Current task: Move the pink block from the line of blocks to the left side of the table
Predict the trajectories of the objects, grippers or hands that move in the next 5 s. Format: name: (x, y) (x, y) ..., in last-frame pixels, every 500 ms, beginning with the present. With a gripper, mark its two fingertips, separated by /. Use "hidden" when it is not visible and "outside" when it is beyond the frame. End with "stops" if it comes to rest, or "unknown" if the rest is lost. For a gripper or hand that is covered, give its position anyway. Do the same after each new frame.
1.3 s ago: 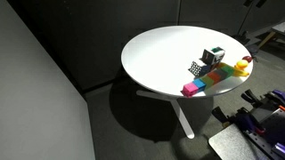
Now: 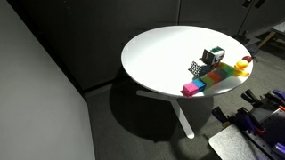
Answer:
gripper: (256, 8)/(245, 8) (245, 12)/(234, 13) (229, 19)/(219, 22) (215, 32)/(206, 36) (207, 41)/(203, 48) (202, 44)/(203, 52) (202, 44)/(203, 51) (199, 48)/(200, 56) (194, 55)/(198, 64) (188, 63)/(194, 73) (186, 68)/(193, 78)

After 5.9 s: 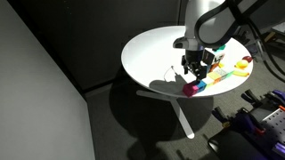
pink block: (190, 90) (190, 90) (190, 90) (190, 90) (190, 90) (190, 90) (190, 90) (190, 90) (188, 89) (186, 86) (182, 82)
gripper: (187, 74)/(198, 83) (186, 76)/(197, 85) (184, 78)/(194, 87) (183, 80)/(194, 89) (184, 81)/(194, 90) (184, 81)/(195, 91) (185, 82)/(195, 92) (187, 87)/(194, 93) (187, 85)/(191, 91) (185, 82)/(188, 89) (182, 79)/(183, 85)

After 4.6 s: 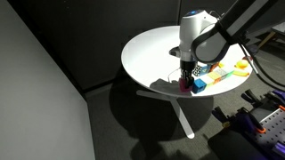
pink block: (185, 85) (181, 81) (176, 75) (173, 71) (173, 70) (171, 71) (169, 71) stops
gripper: (185, 82)/(187, 88) (181, 78)/(181, 84) (176, 72)/(174, 78) (174, 67)/(170, 72) (175, 67)/(171, 71) (174, 68)/(168, 72) (172, 67)/(164, 72) (171, 65)/(162, 71) (172, 61)/(162, 67) (176, 57)/(167, 63) (181, 54)/(171, 61)

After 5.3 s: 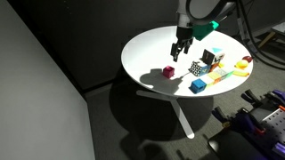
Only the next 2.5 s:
gripper: (185, 54)/(176, 61) (192, 52)/(182, 59) (197, 45)/(187, 53) (203, 35)/(190, 43) (206, 34)/(192, 42) (206, 34)/(192, 43)

